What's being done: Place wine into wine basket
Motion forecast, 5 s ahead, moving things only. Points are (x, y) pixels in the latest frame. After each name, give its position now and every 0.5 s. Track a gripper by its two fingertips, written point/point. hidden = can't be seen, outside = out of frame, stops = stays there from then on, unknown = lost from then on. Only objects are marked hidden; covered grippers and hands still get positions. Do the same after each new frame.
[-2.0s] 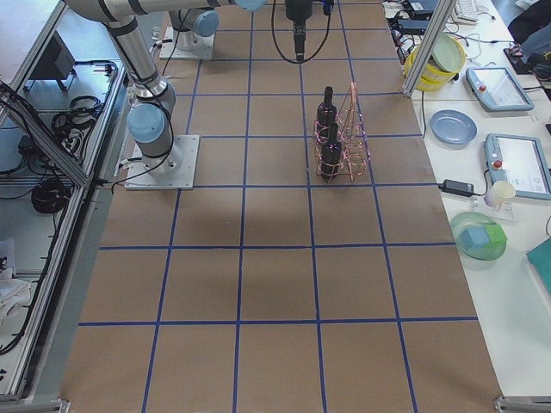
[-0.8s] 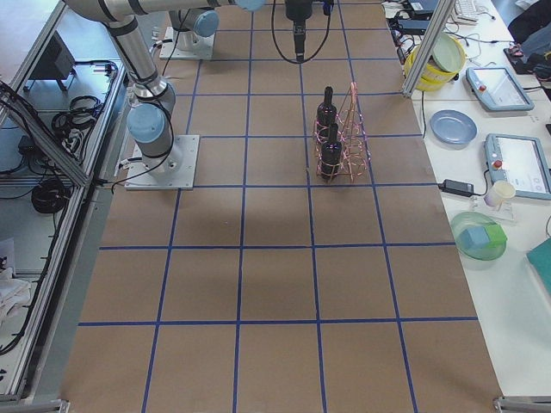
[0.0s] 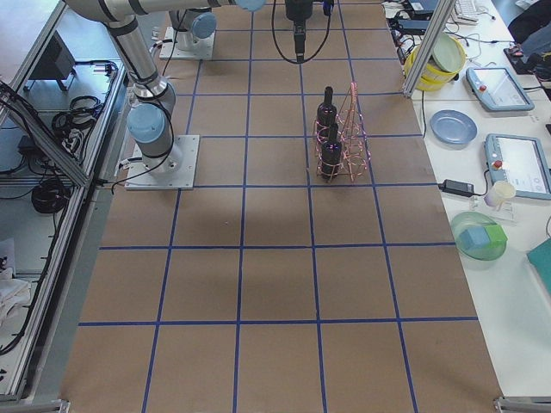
dark wine bottle: hidden hidden hidden (280, 36) (267, 47) (264, 47) (263, 48) (260, 51) (258, 52) (260, 48) (262, 49)
robot's left gripper: outside outside outside (285, 16)/(285, 20) (274, 27)/(273, 31) (270, 26)/(270, 30) (268, 27)/(268, 31) (266, 29)/(266, 34) (262, 30)/(262, 35) (263, 26)/(264, 31) (267, 26)/(267, 31)

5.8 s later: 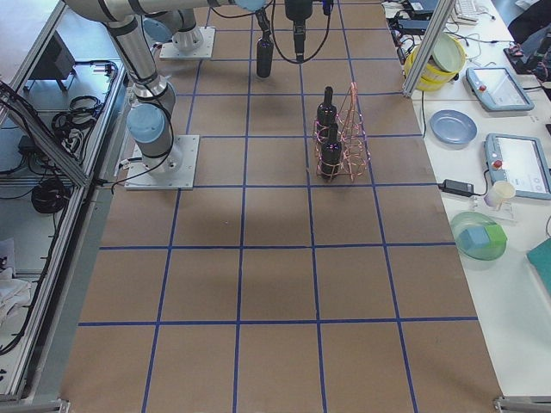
robot's left gripper: (268, 32)/(269, 36) (267, 33)/(268, 38) (268, 34)/(268, 39) (268, 34)/(269, 39) (268, 34)/(269, 39) (268, 35)/(269, 39) (268, 34)/(269, 39) (268, 33)/(269, 39) (268, 14)/(271, 26) outside outside
robot's right gripper: (301, 43)/(301, 61) (301, 43)/(301, 61) (301, 43)/(301, 61) (301, 43)/(300, 61) (301, 43)/(300, 61) (301, 43)/(300, 61) (301, 43)/(300, 61) (301, 43)/(300, 61) (300, 43)/(300, 61) (302, 36)/(301, 54) (296, 23)/(294, 39)

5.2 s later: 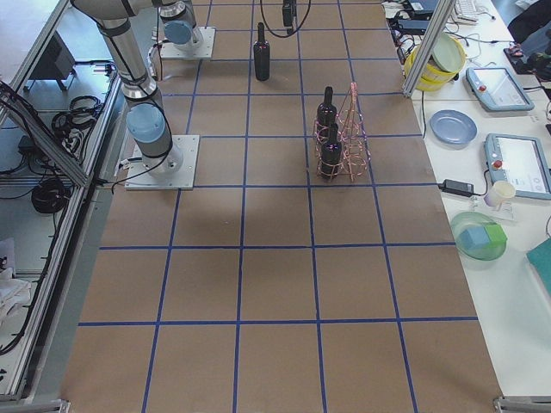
dark wine bottle: (262, 56) (262, 56) (262, 56) (262, 56) (262, 56) (262, 56) (262, 56) (273, 60) (285, 65) (298, 73) (310, 91)
robot's right gripper: (294, 20)/(291, 36) (289, 15)/(285, 28) (276, 17)/(272, 28) (268, 26)/(264, 37) (265, 26)/(259, 37) (263, 31)/(259, 39) (262, 35)/(260, 39) (267, 29)/(265, 33) (280, 29)/(278, 34) (297, 45)/(296, 50) (311, 63)/(310, 69)

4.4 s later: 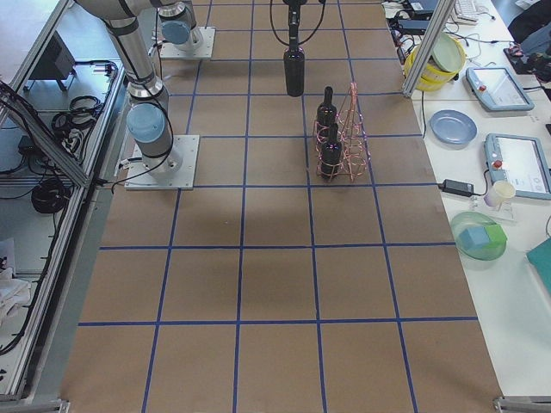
dark wine bottle: (294, 68) (307, 88) (316, 97) (324, 104) (332, 111) (333, 117) (332, 124) (330, 131) stops
robot's right gripper: (292, 39)/(291, 44) (307, 59)/(307, 65) (325, 73)/(326, 79) (336, 81)/(336, 87) (336, 87)/(337, 93) (335, 91)/(336, 97) (333, 102)/(334, 109) (332, 108)/(333, 114) (331, 105)/(333, 117) (330, 99)/(334, 117) (322, 83)/(325, 101)

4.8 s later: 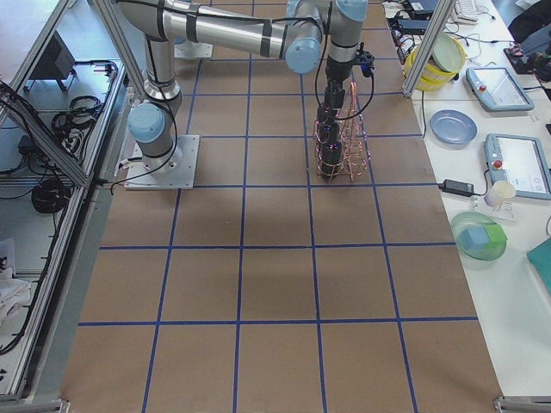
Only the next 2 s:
robot's right gripper: (329, 94)/(332, 112) (305, 65)/(308, 82) (285, 48)/(287, 65) (289, 37)/(290, 53) (303, 37)/(305, 53)

